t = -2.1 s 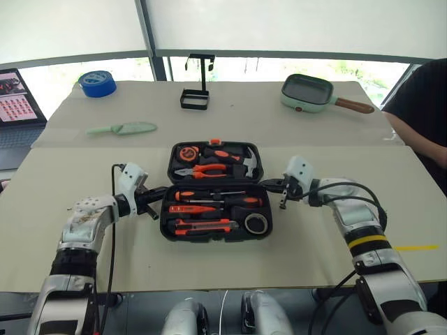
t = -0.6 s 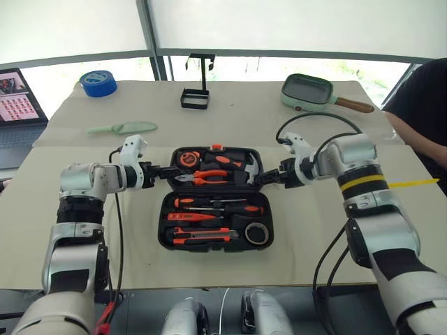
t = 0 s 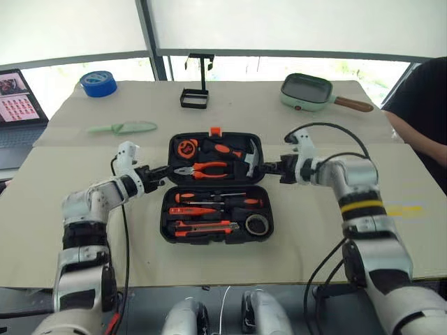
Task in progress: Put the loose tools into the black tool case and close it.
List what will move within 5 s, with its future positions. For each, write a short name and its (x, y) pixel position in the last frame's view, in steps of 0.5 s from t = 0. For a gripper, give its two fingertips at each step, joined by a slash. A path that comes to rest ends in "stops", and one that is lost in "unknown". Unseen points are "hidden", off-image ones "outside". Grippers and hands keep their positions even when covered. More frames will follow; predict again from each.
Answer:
black tool case with orange latch: (217, 188) (212, 202) (213, 218) (213, 218) (213, 218) (212, 215) (208, 205) (205, 195) (212, 224) (212, 224) (203, 212)
left gripper: (172, 167)/(175, 170) (160, 193)/(165, 203) (149, 204)/(162, 221) (161, 196)/(173, 207) (174, 187)/(183, 193) (173, 185)/(180, 188) (161, 182)/(167, 185) (149, 179)/(154, 183) (119, 210)/(132, 230) (166, 178)/(167, 180) (162, 191)/(165, 193)
right gripper: (260, 165)/(257, 169) (276, 189)/(271, 201) (287, 194)/(276, 217) (271, 191)/(264, 207) (256, 188)/(253, 197) (252, 183)/(249, 188) (256, 178)/(253, 183) (261, 173)/(257, 178) (288, 191)/(281, 211) (277, 253)/(275, 255) (250, 225)/(248, 227)

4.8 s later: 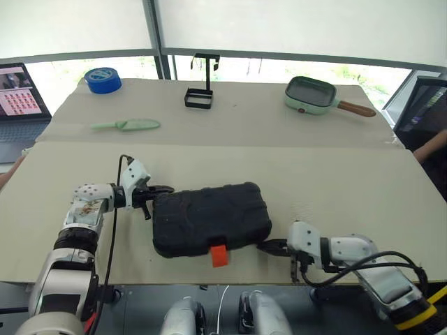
black tool case with orange latch: (211, 220) (191, 200) stops
left gripper: (172, 188)/(175, 190) (147, 195)/(150, 198) (181, 194)/(184, 197) (208, 192)/(210, 194) (206, 192)/(208, 194) (205, 192)/(207, 194) (205, 192)/(207, 194) (204, 192)/(206, 194) (204, 191)/(206, 193) (204, 191)/(206, 193) (195, 190)/(199, 196)
right gripper: (258, 244)/(256, 246) (238, 197)/(237, 199) (242, 208)/(241, 211) (240, 216)/(239, 218) (238, 219)/(236, 221) (232, 218)/(231, 220) (222, 217)/(221, 219) (216, 219)/(214, 221) (215, 213)/(213, 215) (222, 209)/(220, 211) (234, 210)/(232, 215)

